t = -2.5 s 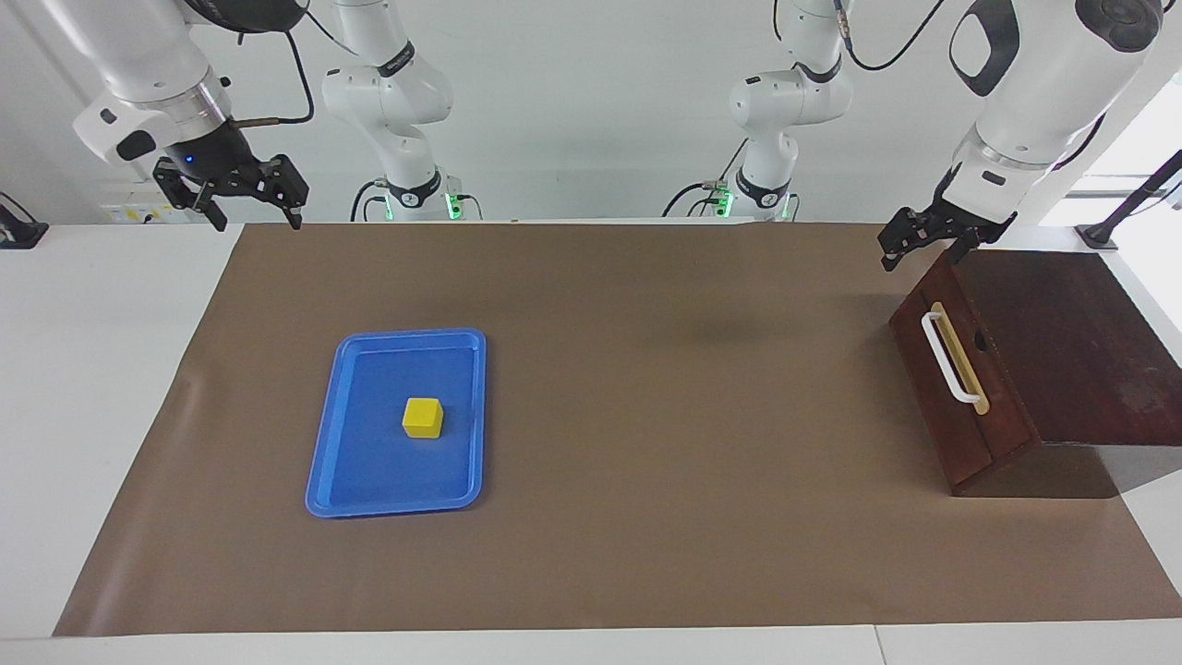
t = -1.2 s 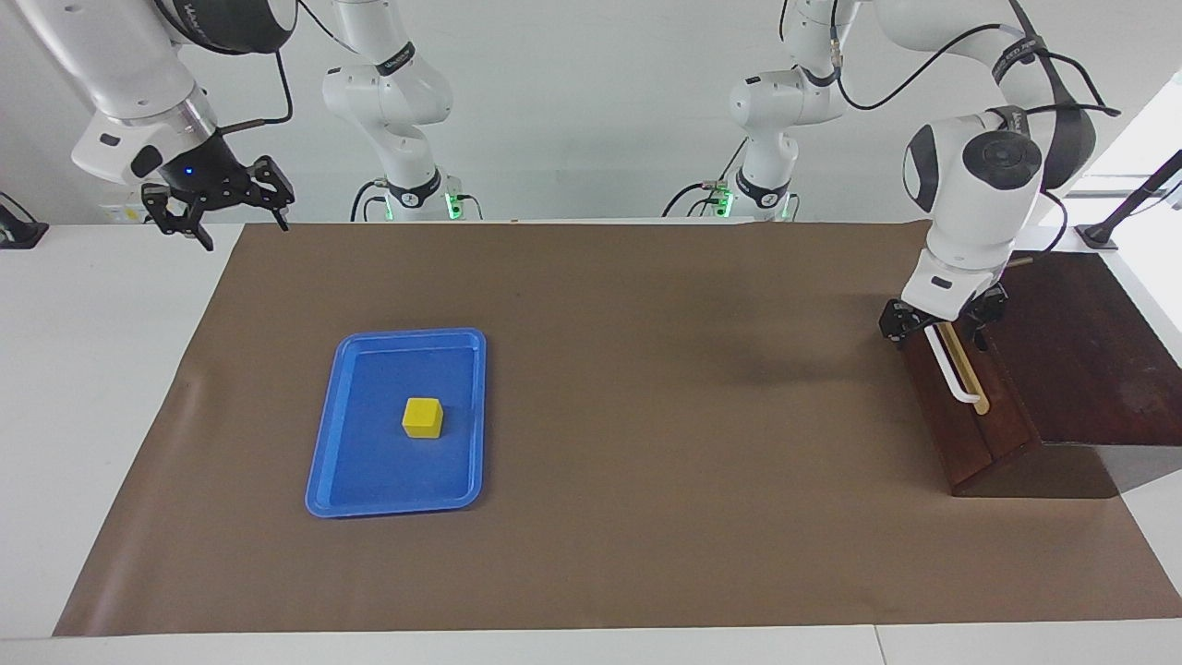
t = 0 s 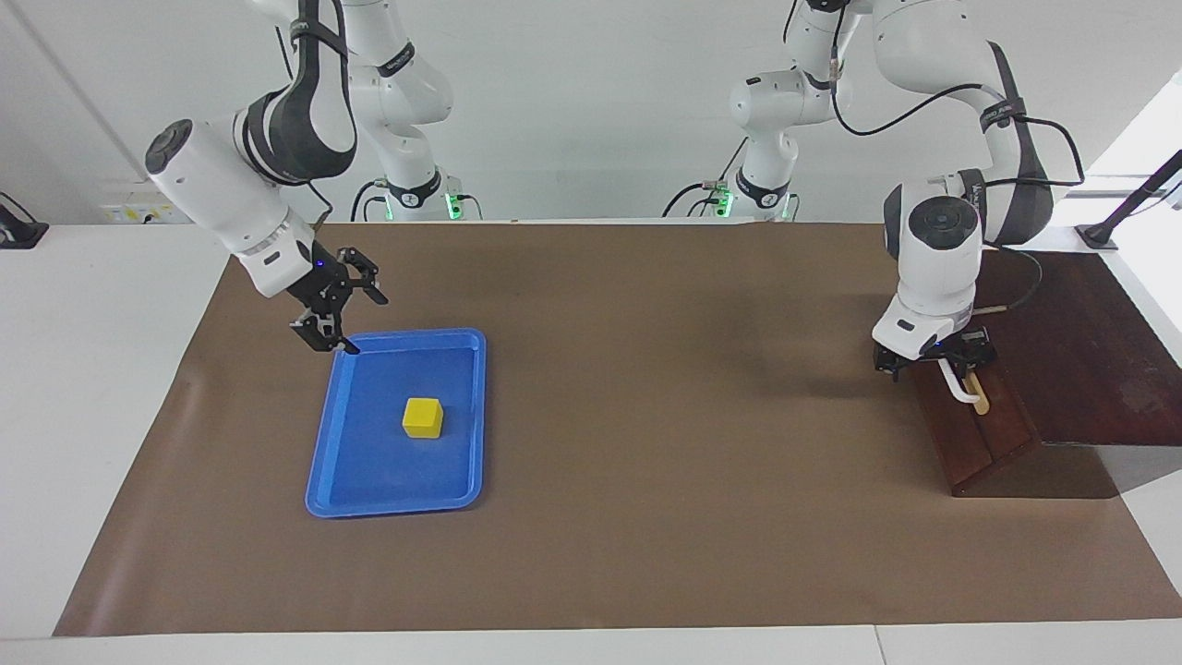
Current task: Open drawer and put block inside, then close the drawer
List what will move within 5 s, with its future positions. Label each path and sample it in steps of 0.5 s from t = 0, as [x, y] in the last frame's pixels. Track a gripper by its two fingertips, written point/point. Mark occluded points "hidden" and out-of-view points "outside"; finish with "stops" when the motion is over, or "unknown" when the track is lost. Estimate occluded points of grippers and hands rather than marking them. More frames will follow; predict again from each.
yellow block: [423, 417] [423, 417] [423, 417] [428, 419] [430, 419] [430, 419] [430, 419] [431, 419] [432, 416] [440, 411] [524, 351]
wooden drawer with white handle: [1029, 364] [988, 364] [931, 362] stops
robot's left gripper: [900, 377]/[961, 372] [851, 387]/[907, 377] [787, 384]/[841, 374] [795, 376]/[848, 363] [805, 359]/[858, 342] [800, 341]/[839, 311] [799, 331]/[823, 291] [808, 330]/[827, 287] [812, 333]/[825, 288] [815, 336]/[820, 288] [819, 341]/[808, 293]
robot's right gripper: [357, 352]/[383, 306] [383, 397]/[398, 351] [399, 434]/[409, 388] [405, 448]/[414, 402] [414, 444]/[421, 397] [418, 438]/[423, 391] [416, 437]/[423, 390] [419, 436]/[427, 391] [424, 429]/[429, 401] [427, 427]/[433, 399] [510, 368]/[511, 339]

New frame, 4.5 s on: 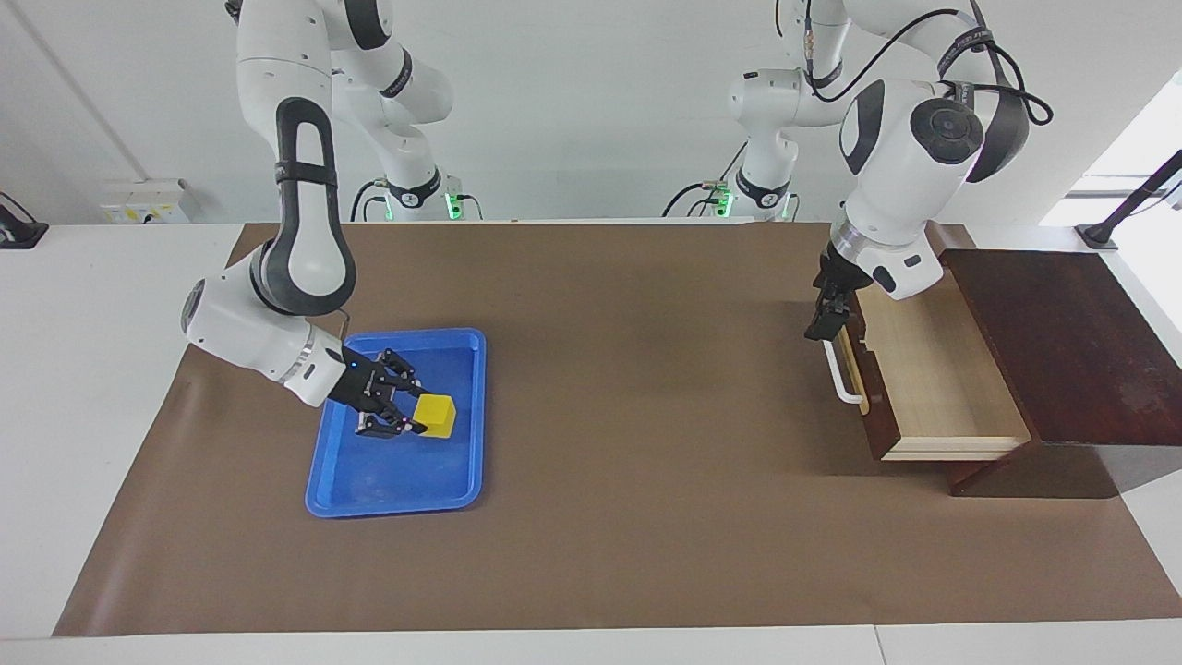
yellow block: [434, 416] [518, 355] [618, 316] [647, 309] [658, 307] [658, 307] [658, 307] [703, 313] [821, 315] [919, 317] [904, 337]
robot's left gripper: [814, 335]/[821, 288] [817, 340]/[809, 291] [766, 337]/[752, 290] [699, 336]/[689, 289] [684, 333]/[675, 288] [671, 327]/[667, 298] [671, 327]/[667, 300] [685, 331]/[681, 304] [882, 331]/[868, 303] [938, 333]/[923, 305] [920, 355]/[906, 329]
robot's right gripper: [425, 429]/[431, 401] [503, 371]/[505, 342] [610, 329]/[609, 300] [653, 317]/[650, 290] [651, 319]/[649, 292] [651, 318]/[649, 291] [651, 319]/[648, 292] [647, 326]/[646, 279] [644, 327]/[644, 280] [580, 350]/[588, 298] [459, 363]/[480, 309]

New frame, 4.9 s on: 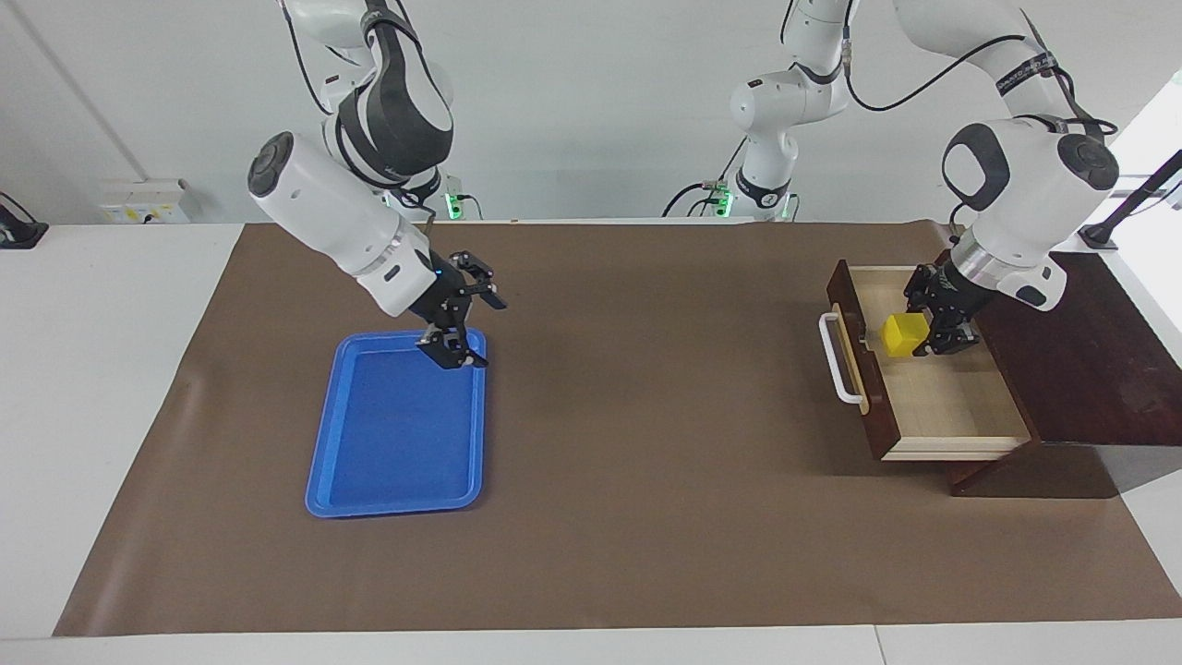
wooden drawer with white handle: [927, 362] [927, 362] [928, 362] [929, 362] [957, 363] [990, 363] [1023, 364] stops
robot's left gripper: [921, 352]/[907, 325] [925, 358]/[904, 316] [840, 359]/[824, 310] [855, 363]/[839, 315] [897, 362]/[876, 315] [965, 356]/[940, 310] [977, 353]/[956, 306] [907, 308]/[931, 270] [860, 278]/[910, 260] [853, 258]/[907, 245] [875, 251]/[932, 246]
robot's right gripper: [487, 364]/[504, 310] [386, 343]/[421, 292] [308, 285]/[366, 248] [252, 231]/[321, 215] [229, 222]/[299, 221] [232, 238]/[302, 238] stops

